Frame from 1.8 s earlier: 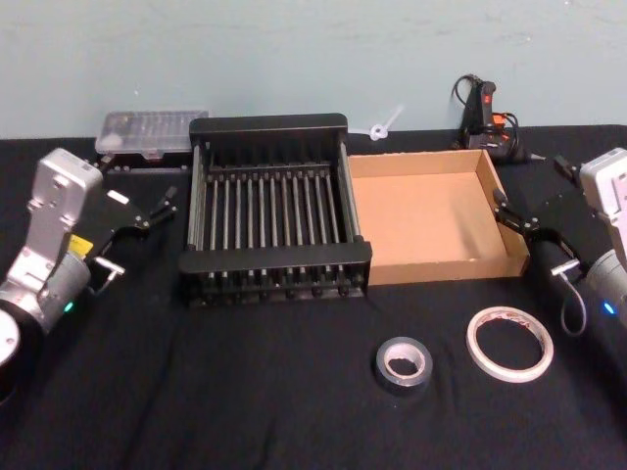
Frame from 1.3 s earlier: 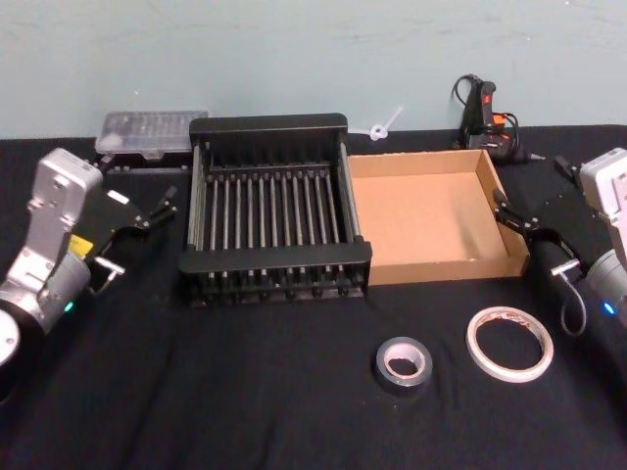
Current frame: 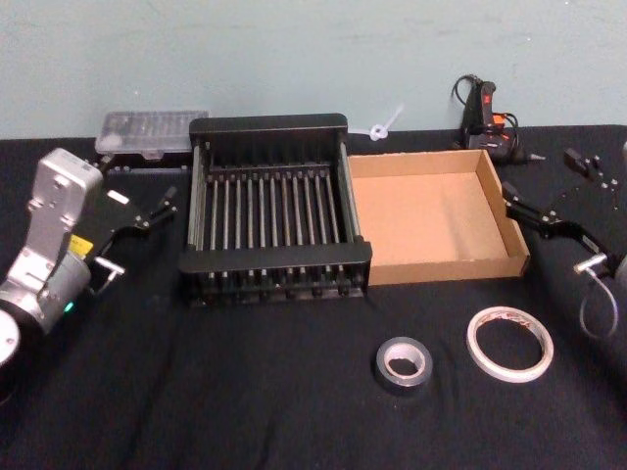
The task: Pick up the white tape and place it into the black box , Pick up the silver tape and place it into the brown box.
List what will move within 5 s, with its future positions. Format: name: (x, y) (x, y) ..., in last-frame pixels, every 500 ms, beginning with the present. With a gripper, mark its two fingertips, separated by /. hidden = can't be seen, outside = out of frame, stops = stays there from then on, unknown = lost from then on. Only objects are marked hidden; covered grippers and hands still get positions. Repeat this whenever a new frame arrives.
robot's right gripper: (506, 183)/(564, 155) (507, 214)/(564, 180) (501, 270)/(554, 237) (489, 318)/(537, 283) (485, 352)/(531, 317) (483, 370)/(526, 335) (477, 375)/(519, 341) (473, 377)/(516, 344) stops

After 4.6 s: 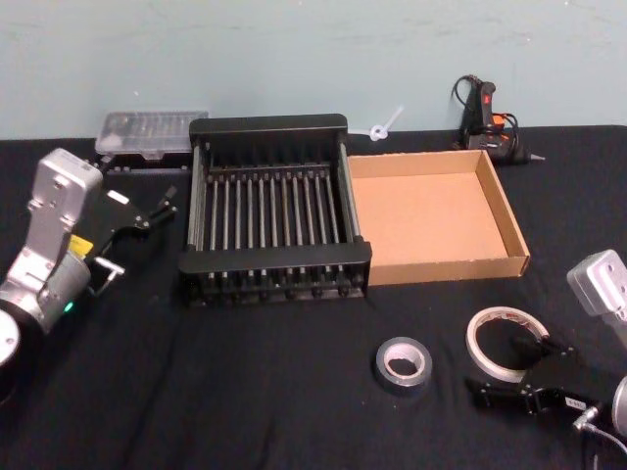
white tape roll: (509, 345) (509, 345) (507, 346) (507, 346) (514, 342) (520, 340) (526, 339) (536, 300) (510, 248) (459, 209) (399, 190)
robot's right gripper: (473, 378)/(515, 346) (473, 379)/(515, 346) (473, 378)/(515, 345) (479, 372)/(507, 350) (491, 365)/(500, 359) (494, 364)/(499, 360) (494, 361)/(499, 357) (504, 322)/(509, 317) (479, 268)/(484, 263) (424, 231)/(429, 226) (366, 223)/(371, 217)

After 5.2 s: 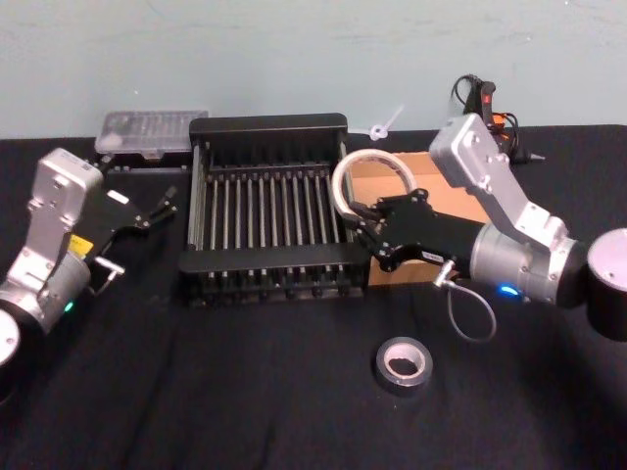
white tape roll: (374, 185) (334, 178) (331, 177) (323, 204) (319, 226) stops
robot's right gripper: (345, 215)/(350, 209) (306, 207)/(310, 201) (302, 205)/(306, 199) (298, 209)/(308, 195) (290, 219)/(315, 185) (286, 226)/(320, 179) (302, 222)/(338, 176) (374, 235)/(412, 190) (412, 297)/(447, 251) (409, 347)/(441, 300) (408, 358)/(439, 312)

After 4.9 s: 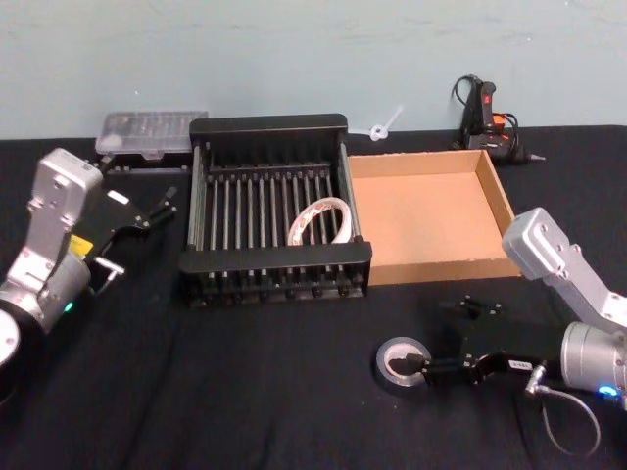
silver tape roll: (404, 366) (404, 366) (404, 366) (404, 366) (404, 366) (404, 366) (404, 364) (407, 356) (408, 356) (408, 356) (413, 305)
robot's right gripper: (408, 357)/(439, 311) (406, 361)/(437, 316) (398, 354)/(429, 309) (395, 358)/(425, 313) (392, 357)/(422, 313) (392, 357)/(423, 312) (394, 353)/(420, 315) (401, 343)/(414, 324) (407, 338)/(413, 330) (407, 338)/(412, 330) (415, 285)/(421, 278)

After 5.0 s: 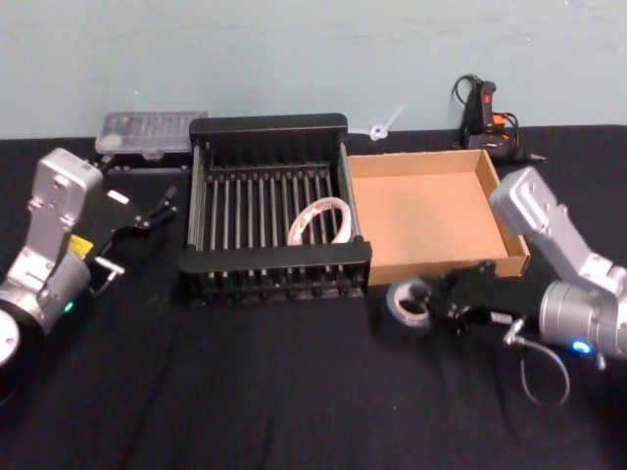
silver tape roll: (413, 305) (420, 265) (426, 226) (430, 203) (431, 206) (428, 225) stops
robot's right gripper: (415, 285)/(421, 278) (438, 218)/(445, 212) (441, 189)/(449, 184) (438, 188)/(446, 183) (436, 189)/(447, 182) (424, 196)/(456, 176) (419, 199)/(462, 173) (423, 187)/(468, 161) (457, 170)/(513, 145) (473, 194)/(530, 173) (472, 194)/(529, 172)

